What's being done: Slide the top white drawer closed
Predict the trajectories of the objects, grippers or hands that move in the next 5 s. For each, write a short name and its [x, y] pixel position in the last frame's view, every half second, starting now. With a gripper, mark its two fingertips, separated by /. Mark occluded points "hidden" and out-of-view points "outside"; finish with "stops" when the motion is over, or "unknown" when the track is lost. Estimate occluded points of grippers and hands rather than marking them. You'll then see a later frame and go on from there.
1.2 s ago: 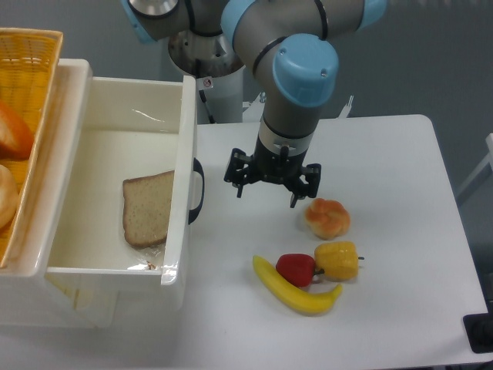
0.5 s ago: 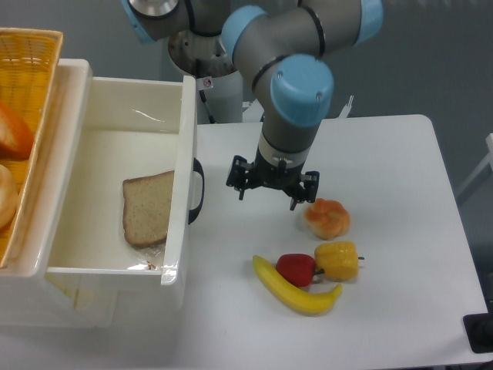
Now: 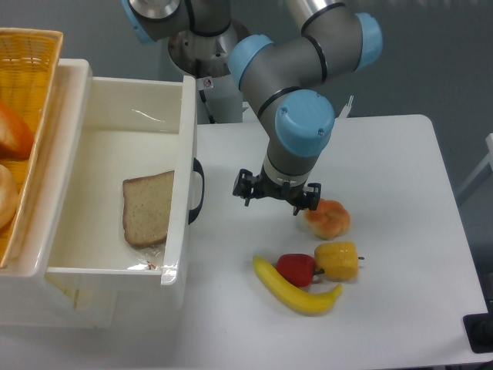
white drawer with black handle: [121, 183] [121, 183] [119, 183] [117, 183] [107, 183] [91, 183] [69, 180] [51, 179] [40, 178] [34, 177] [33, 177]
slice of bread: [151, 209] [151, 209] [149, 209] [148, 209] [138, 209] [121, 210] [98, 207] [81, 206] hidden hidden hidden
black gripper: [246, 206]/[295, 215] [237, 210]/[284, 219] [225, 213]/[272, 223] [213, 215]/[260, 226] [200, 216]/[246, 228] [184, 215]/[230, 229] [162, 211]/[208, 229] [144, 207]/[190, 227] [133, 205]/[179, 226] [128, 204]/[174, 225] [127, 204]/[174, 226]

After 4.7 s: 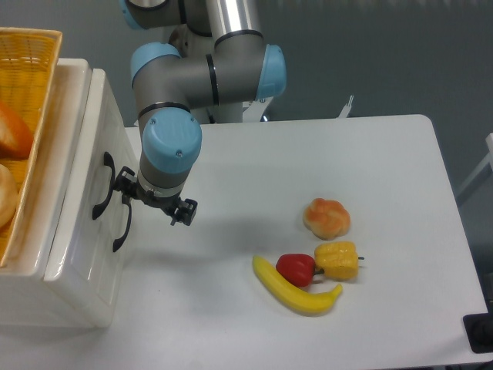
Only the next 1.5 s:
black gripper: [126, 203]/[173, 225] [128, 204]/[174, 226] [182, 202]/[229, 222] [228, 200]/[276, 219]

